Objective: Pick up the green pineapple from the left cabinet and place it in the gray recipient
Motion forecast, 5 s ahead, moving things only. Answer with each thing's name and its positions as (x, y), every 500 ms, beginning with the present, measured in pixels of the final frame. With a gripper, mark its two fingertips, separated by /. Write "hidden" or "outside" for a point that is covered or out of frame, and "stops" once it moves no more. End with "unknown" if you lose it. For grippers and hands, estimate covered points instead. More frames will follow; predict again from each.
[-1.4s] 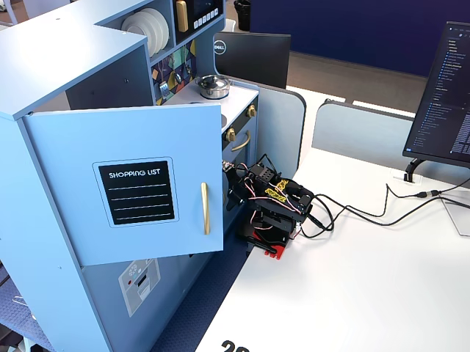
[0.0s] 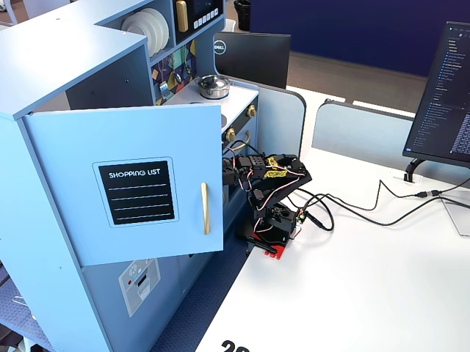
green toy pineapple: hidden hidden hidden hidden hidden hidden hidden (187, 110) (168, 112) hidden hidden
black robot gripper: (189, 169)/(189, 186) (176, 170)/(176, 187) (163, 171)/(163, 188) (159, 173)/(160, 187) (157, 175)/(158, 187) (173, 162)/(172, 172) (199, 128)/(194, 138) (189, 112)/(183, 121) (172, 112)/(164, 125) (186, 109)/(177, 124) (204, 150)/(201, 160)

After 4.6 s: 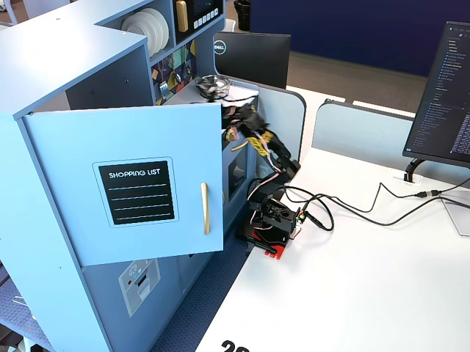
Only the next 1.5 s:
black robot gripper: (192, 109)/(184, 123) (207, 160)/(205, 169) (209, 209)/(212, 213) (213, 215)/(217, 218)

